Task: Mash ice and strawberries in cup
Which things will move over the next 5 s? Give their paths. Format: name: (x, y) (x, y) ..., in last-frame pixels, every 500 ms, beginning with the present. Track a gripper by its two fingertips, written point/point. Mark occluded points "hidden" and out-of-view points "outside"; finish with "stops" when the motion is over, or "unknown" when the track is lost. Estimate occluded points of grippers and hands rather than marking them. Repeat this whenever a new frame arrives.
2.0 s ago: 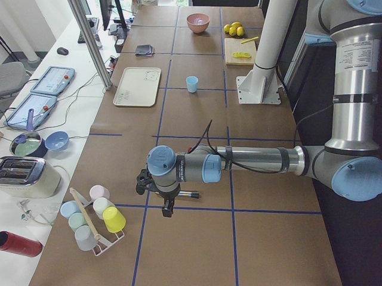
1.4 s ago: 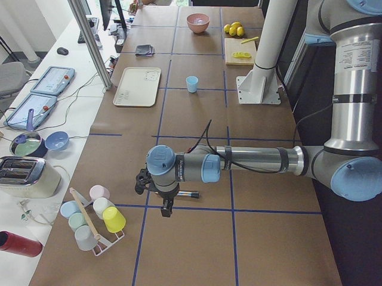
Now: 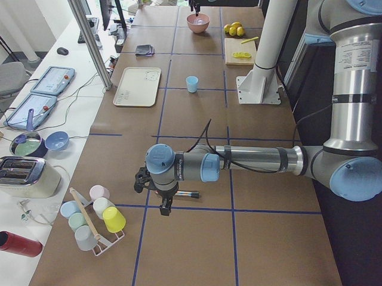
ice cube: (196, 23) (196, 23) (196, 23) (196, 22) (196, 22) (195, 21) (190, 15) (186, 20) (184, 35) (186, 53) (189, 70)
robot's right gripper: (196, 17)/(192, 13) (196, 22)/(191, 18) (196, 24)/(192, 21) (197, 24)/(193, 21) (197, 24)/(194, 21) (196, 23)/(194, 22) (191, 16)/(189, 14) (183, 17)/(182, 15) (184, 35)/(182, 33) (186, 56)/(186, 53) (191, 77)/(190, 74)

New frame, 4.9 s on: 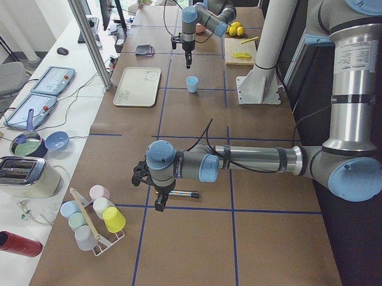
ice cube: (188, 68) (191, 76) (193, 82) hidden hidden hidden hidden hidden hidden hidden hidden
robot's right gripper: (190, 74)/(189, 71) (193, 82)/(193, 78) (193, 82)/(192, 76) (188, 75)/(186, 67) (187, 49)/(184, 42) (192, 27)/(186, 22) (199, 20)/(193, 16) (202, 19)/(195, 16) (201, 21)/(196, 18) (201, 22)/(196, 19) (202, 23)/(198, 21)

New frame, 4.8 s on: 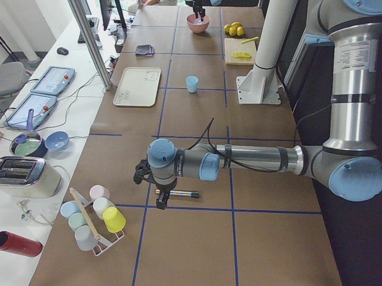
ice cube: (202, 23) (202, 23) (202, 23) (201, 22) (199, 20) (194, 23) (187, 31) (183, 44) (189, 67) hidden hidden
robot's right gripper: (202, 23)/(197, 20) (203, 24)/(198, 21) (204, 24)/(200, 22) (202, 24)/(200, 23) (200, 21)/(198, 20) (188, 20)/(187, 19) (182, 33)/(181, 32) (184, 53)/(184, 51) (190, 73)/(190, 71) (193, 79)/(193, 77) (194, 80)/(194, 76)

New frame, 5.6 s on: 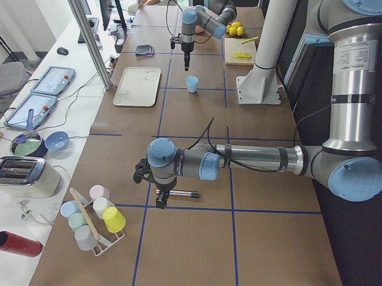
robot's right gripper: (189, 74)/(188, 66) (181, 46)/(178, 39) (186, 24)/(182, 19) (196, 17)/(191, 13) (200, 20)/(194, 17) (201, 21)/(196, 18) (201, 21)/(196, 18) (200, 21)/(196, 19) (199, 21)/(197, 20) (199, 21)/(197, 20) (197, 16)/(196, 15)

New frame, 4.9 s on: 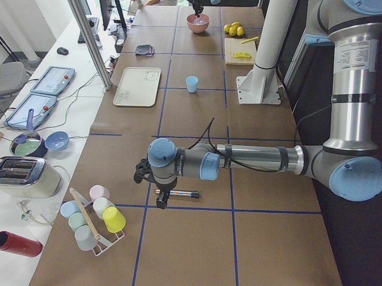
ice cube: (198, 18) (191, 23) (184, 27) (181, 35) (184, 51) (191, 75) hidden hidden hidden hidden hidden
robot's left gripper: (165, 204)/(172, 184) (165, 204)/(172, 184) (165, 204)/(172, 184) (164, 204)/(172, 184) (165, 204)/(172, 184) (165, 204)/(172, 184) (165, 204)/(172, 184) (164, 204)/(172, 184) (164, 200)/(172, 181) (167, 200)/(174, 180) (171, 200)/(177, 179)
robot's right gripper: (198, 18)/(196, 17) (193, 11)/(191, 9) (183, 19)/(182, 18) (181, 40)/(181, 39) (184, 61)/(184, 58) (191, 77)/(191, 74) (193, 79)/(192, 76) (192, 80)/(191, 71) (182, 67)/(181, 58) (171, 36)/(169, 29) (176, 10)/(174, 5)

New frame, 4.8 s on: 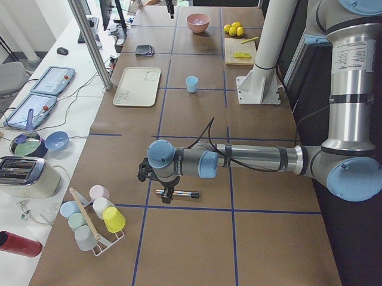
robot's left gripper: (170, 198)/(177, 178) (169, 205)/(175, 185) (160, 206)/(168, 187) (151, 192)/(160, 174) (166, 181)/(174, 165) (178, 168)/(183, 153) (188, 157)/(191, 143) (194, 156)/(196, 142) (193, 156)/(195, 142) (192, 157)/(195, 144) (191, 158)/(194, 145)
robot's right gripper: (172, 21)/(169, 16) (184, 3)/outside (196, 3)/outside stops

